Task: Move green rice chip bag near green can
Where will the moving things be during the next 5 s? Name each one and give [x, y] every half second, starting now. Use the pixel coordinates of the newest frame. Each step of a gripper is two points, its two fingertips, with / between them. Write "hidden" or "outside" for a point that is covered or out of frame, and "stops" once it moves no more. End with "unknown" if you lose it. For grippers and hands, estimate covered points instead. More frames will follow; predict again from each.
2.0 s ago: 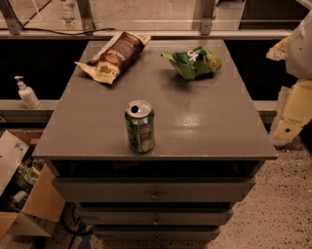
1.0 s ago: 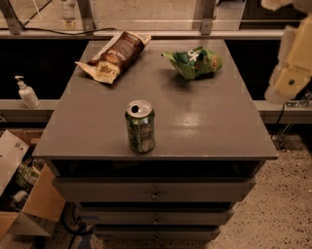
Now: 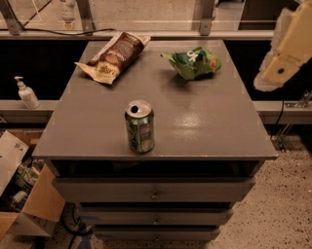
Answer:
green rice chip bag: [193, 63] [193, 63] [193, 63] [193, 63] [193, 63] [193, 63] [193, 63] [193, 63] [195, 63] [198, 63] [200, 62]
robot gripper: [260, 87]/[263, 0] [232, 102]/[238, 12] [218, 106]/[227, 18] [212, 102]/[224, 22] [208, 97]/[221, 25] [204, 92]/[217, 28] [195, 89]/[210, 34] [189, 91]/[204, 40] [185, 88]/[200, 45] [185, 81]/[198, 49] [191, 73]/[199, 49]

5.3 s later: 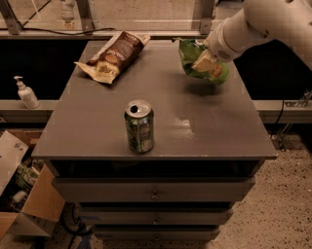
green rice chip bag: [202, 61] [206, 62] [207, 65] [203, 70] [198, 75] [195, 79] [194, 81] [187, 96] [180, 111] [177, 118] [176, 122]
green soda can: [140, 126] [140, 126] [140, 126] [140, 126] [140, 126] [140, 126] [140, 126] [140, 126] [140, 126] [136, 126] [134, 127]
robot gripper: [195, 67]/[200, 49] [197, 67]/[203, 48] [198, 71]/[205, 51] [193, 76]/[200, 55] [188, 81]/[195, 60] [184, 84]/[192, 63] [181, 85]/[189, 65] [175, 100]/[183, 80] [169, 115]/[176, 95] [165, 123]/[172, 102] [163, 127]/[171, 106]

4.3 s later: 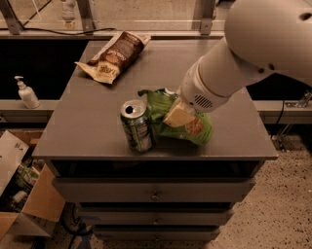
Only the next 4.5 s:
green rice chip bag: [177, 117] [176, 121] [177, 124] [178, 126] stops
robot gripper: [166, 122]/[173, 101] [164, 126]/[171, 105] [164, 129]/[171, 108] [165, 135]/[172, 108] [164, 152]/[177, 97] [170, 149]/[186, 91] [191, 140]/[212, 80] [211, 132]/[235, 72] [212, 133]/[237, 73] [233, 133]/[263, 75]

